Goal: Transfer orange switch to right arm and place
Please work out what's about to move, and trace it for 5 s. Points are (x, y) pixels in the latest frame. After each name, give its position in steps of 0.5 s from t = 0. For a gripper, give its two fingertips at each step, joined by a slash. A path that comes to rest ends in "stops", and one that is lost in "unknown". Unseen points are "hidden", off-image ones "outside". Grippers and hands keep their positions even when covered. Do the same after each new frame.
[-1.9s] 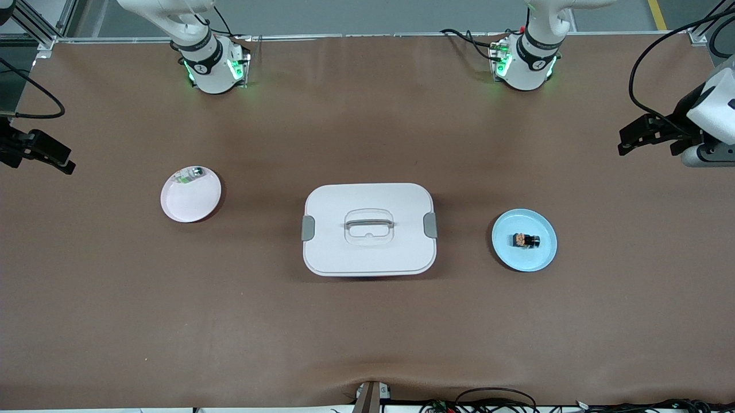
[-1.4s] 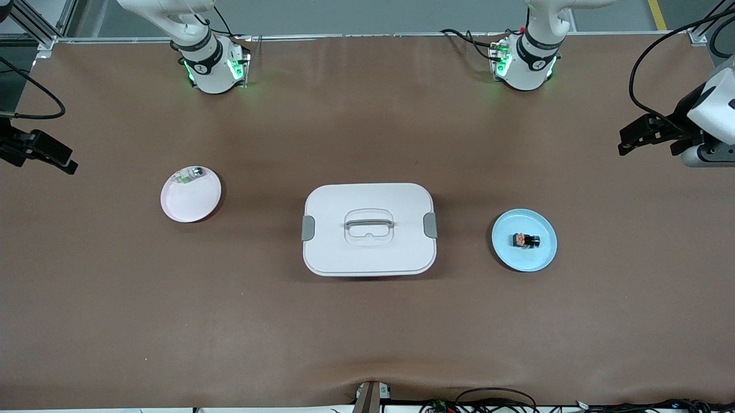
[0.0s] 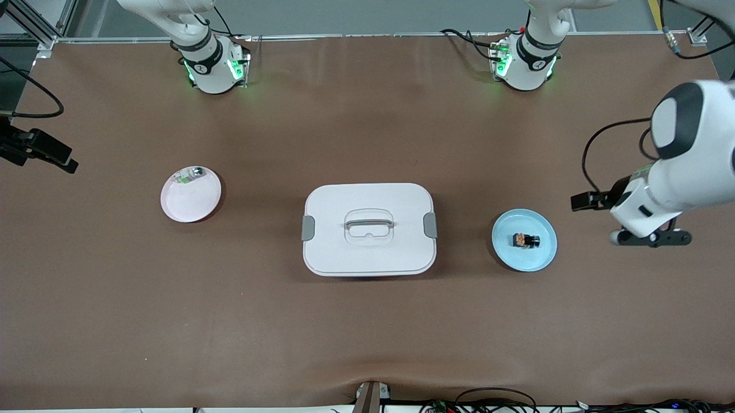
orange and black switch: (526, 241) (526, 241) (526, 241) (526, 241) (526, 241) (526, 241) hidden hidden hidden (511, 208) (483, 185)
robot's left gripper: (573, 210)/(613, 209) (543, 239)/(579, 240) (526, 242)/(558, 244) (518, 240)/(549, 242) (510, 239)/(541, 241) (511, 240)/(541, 243) (509, 239)/(539, 242) (511, 241)/(534, 242) (512, 239)/(535, 237) (511, 212)/(536, 204) (476, 187)/(499, 173)

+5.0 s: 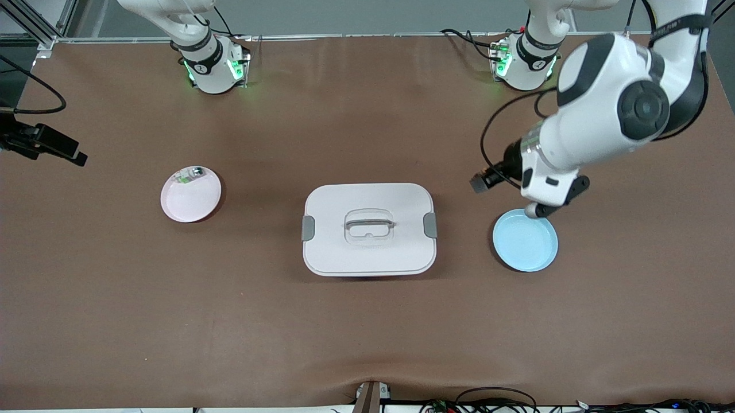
orange and black switch: (480, 182) (422, 159) (364, 135) (315, 120) (308, 136) (304, 139) stops
robot's left gripper: (472, 183)/(495, 169) (431, 153)/(453, 136) (358, 130)/(377, 113) (306, 128)/(320, 108) (301, 151)/(309, 126) (298, 152)/(305, 127) stops
robot's right gripper: (40, 155)/(84, 161) (70, 153)/(106, 159) (126, 158)/(155, 164) (172, 152)/(198, 152) (213, 134)/(242, 124) (247, 126)/(272, 113) (263, 137)/(289, 125) (287, 143)/(313, 130) (294, 147)/(320, 135) stops

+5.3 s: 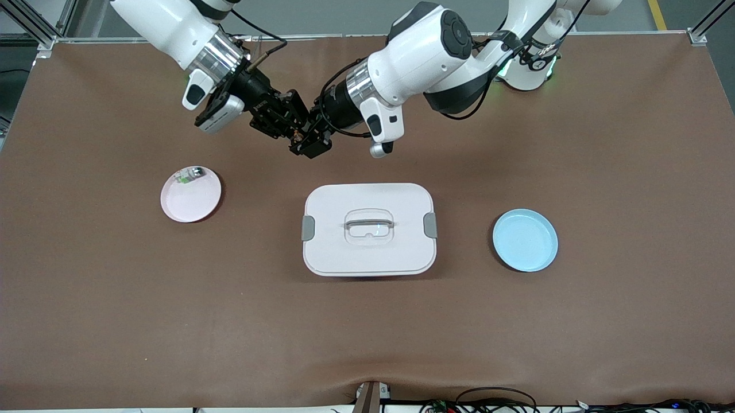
orange and black switch: (301, 138) (301, 138) (299, 137) (282, 142) (233, 161) (196, 175) (185, 182) (184, 189) (187, 196) stops
robot's left gripper: (292, 151)/(300, 126) (292, 151)/(300, 126) (293, 154)/(302, 120) (297, 157)/(308, 124) (345, 156)/(372, 137) (421, 150)/(454, 147) (515, 163)/(544, 160) (545, 166)/(581, 158) (551, 174)/(591, 173) (570, 179)/(613, 182) (585, 188)/(631, 191)
robot's right gripper: (305, 144)/(315, 140) (305, 144)/(315, 140) (309, 146)/(319, 141) (294, 151)/(306, 144) (243, 163)/(254, 153) (182, 183)/(189, 171) (183, 189)/(188, 177) (185, 193)/(189, 183) (187, 203)/(190, 193) (192, 202)/(195, 192) (194, 200)/(197, 190)

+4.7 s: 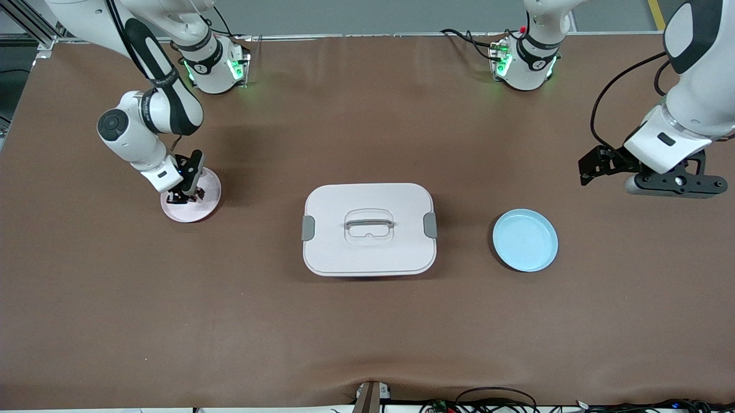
robot's left gripper: (584, 182)/(630, 186) (584, 189)/(629, 192) (591, 192)/(638, 194) (591, 192)/(638, 194) (597, 192)/(645, 194) (611, 192)/(660, 193) (621, 168)/(670, 168) (618, 164)/(667, 164) (620, 166)/(669, 166) stops
robot's right gripper: (192, 200)/(195, 191) (193, 200)/(197, 190) (189, 206)/(196, 179) (170, 211)/(175, 180) (131, 211)/(147, 178) (96, 203)/(126, 175) (75, 186)/(119, 176) (59, 179)/(105, 182) (51, 178)/(98, 183) (50, 178)/(96, 184) (40, 174)/(86, 181)

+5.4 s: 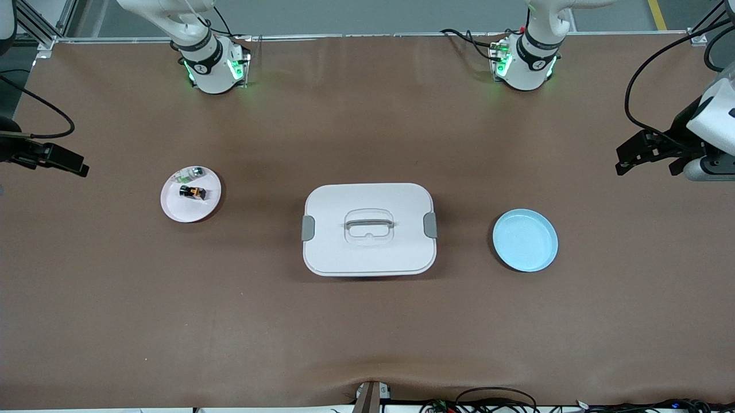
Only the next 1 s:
robot's right gripper: (38, 164)/(85, 171) (24, 155)/(73, 153) (5, 127)/(56, 127)

